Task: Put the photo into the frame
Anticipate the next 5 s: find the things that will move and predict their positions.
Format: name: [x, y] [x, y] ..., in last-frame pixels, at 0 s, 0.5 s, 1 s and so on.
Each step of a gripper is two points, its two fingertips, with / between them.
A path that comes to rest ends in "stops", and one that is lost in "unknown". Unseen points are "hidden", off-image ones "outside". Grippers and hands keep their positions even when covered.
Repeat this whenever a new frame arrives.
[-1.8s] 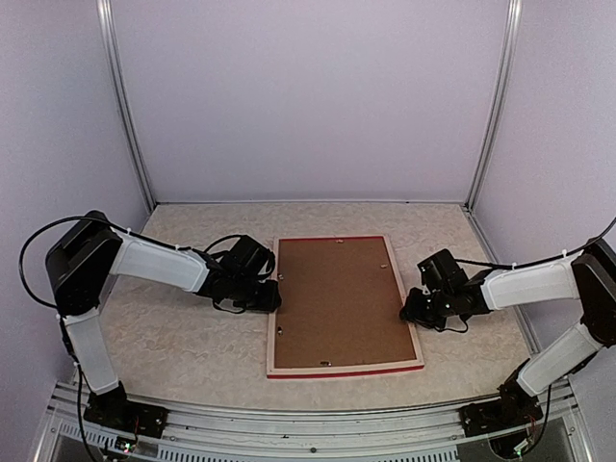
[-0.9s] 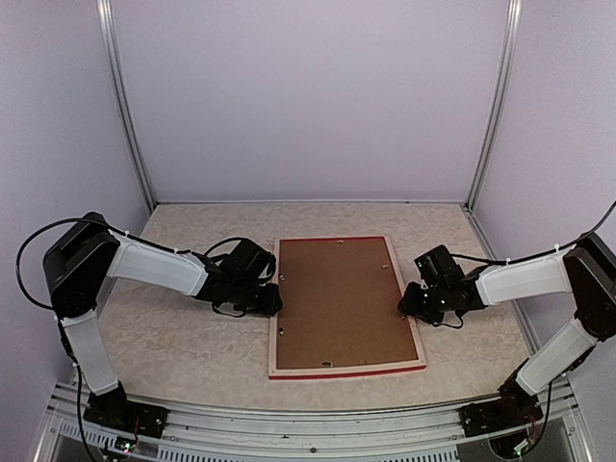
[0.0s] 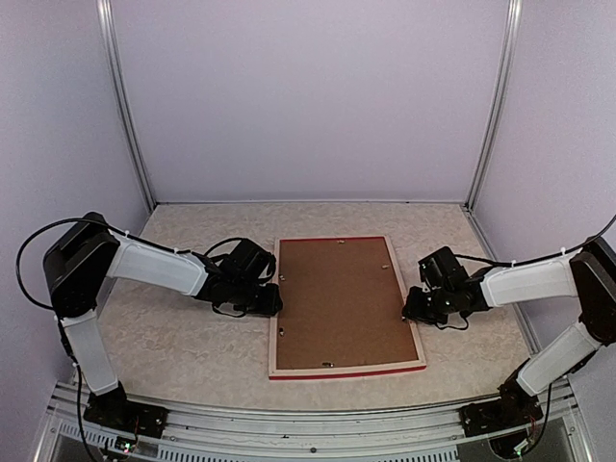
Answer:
robot's right gripper: [404, 312]/[411, 314] [402, 315]/[416, 318] [392, 286]/[413, 289] [386, 277]/[405, 277] [386, 270]/[400, 271] [390, 265]/[399, 266] stops

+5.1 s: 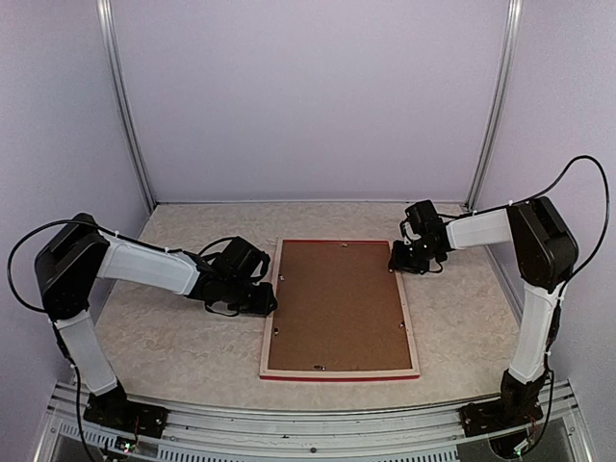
robot's left gripper: [266, 306]/[275, 306] [264, 306]/[274, 306] [255, 305]/[276, 305] [263, 276]/[289, 275] [269, 280]/[287, 279] [268, 275]/[283, 274] [271, 276]/[280, 275] [267, 281]/[274, 280] [257, 286]/[281, 282] [257, 314]/[288, 316] [252, 335]/[275, 339]
robot's right gripper: [391, 266]/[399, 268] [389, 266]/[399, 268] [386, 269]/[400, 272] [384, 276]/[399, 278] [386, 278]/[400, 280] [387, 280]/[400, 281] [387, 280]/[400, 282] [387, 280]/[400, 282] [385, 281]/[399, 283] [390, 292]/[405, 293] [393, 304]/[408, 306]

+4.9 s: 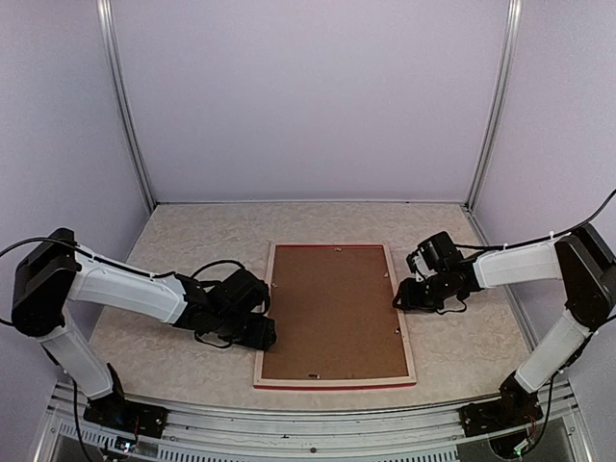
robot's left gripper: [252, 335]/[275, 339] [257, 336]/[272, 338] [256, 338]/[267, 339] [254, 341]/[271, 342] [255, 342]/[268, 342] [248, 343]/[263, 341] [246, 343]/[262, 341] [250, 343]/[262, 342] [241, 345]/[255, 345] [238, 344]/[261, 346] [247, 348]/[267, 349]
robot's right gripper: [393, 304]/[408, 306] [392, 305]/[407, 306] [391, 305]/[405, 307] [388, 305]/[401, 306] [391, 305]/[397, 307] stops

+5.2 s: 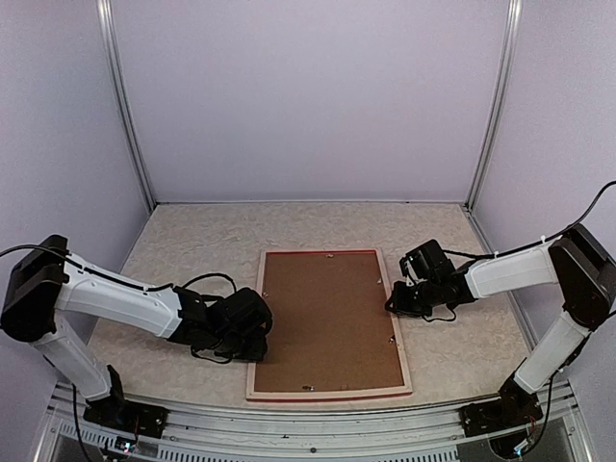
robot's left gripper: [251, 349]/[266, 349] [250, 350]/[261, 350] [245, 350]/[260, 350] [234, 319]/[268, 316] [230, 279]/[266, 278] [240, 286]/[272, 290] [248, 289]/[260, 289] [220, 297]/[228, 295] [229, 332]/[243, 328] [222, 310]/[247, 306] [232, 303]/[250, 301]
robot's right gripper: [388, 306]/[393, 307] [387, 306]/[393, 308] [387, 307]/[392, 308] [388, 302]/[394, 303] [376, 288]/[380, 286] [360, 288]/[366, 281] [373, 272]/[392, 263] [397, 282]/[428, 279] [402, 305]/[422, 305] [404, 299]/[414, 298] [403, 299]/[414, 297]

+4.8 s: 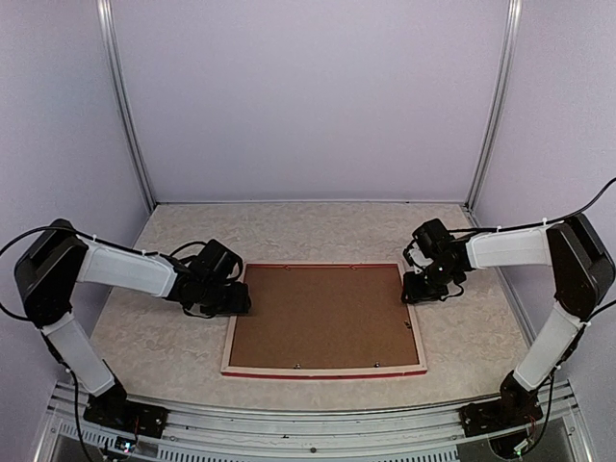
robot's left gripper: [228, 306]/[250, 304] [235, 301]/[245, 300] [231, 305]/[238, 304] [229, 309]/[242, 306] [227, 313]/[239, 309] [225, 312]/[237, 308] [226, 311]/[235, 308] [228, 310]/[236, 309] [227, 309]/[238, 307] stops

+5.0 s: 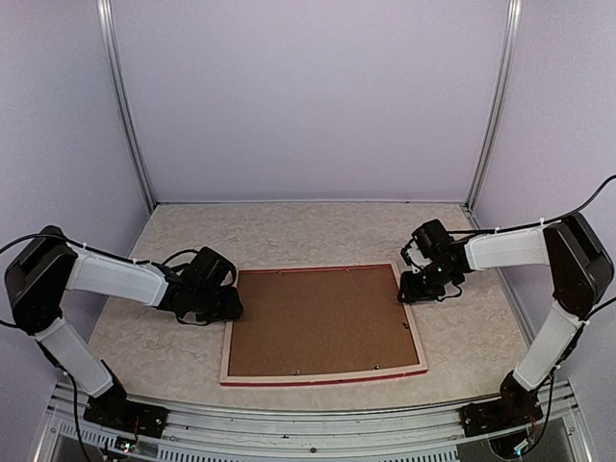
robot's right gripper: [399, 298]/[410, 297] [399, 298]/[410, 297] [399, 298]/[410, 297] [399, 298]/[410, 297] [399, 298]/[410, 297] [396, 299]/[407, 298] [396, 299]/[407, 298] [396, 299]/[407, 298] [396, 299]/[406, 299] [399, 308]/[419, 307] [401, 322]/[420, 322]

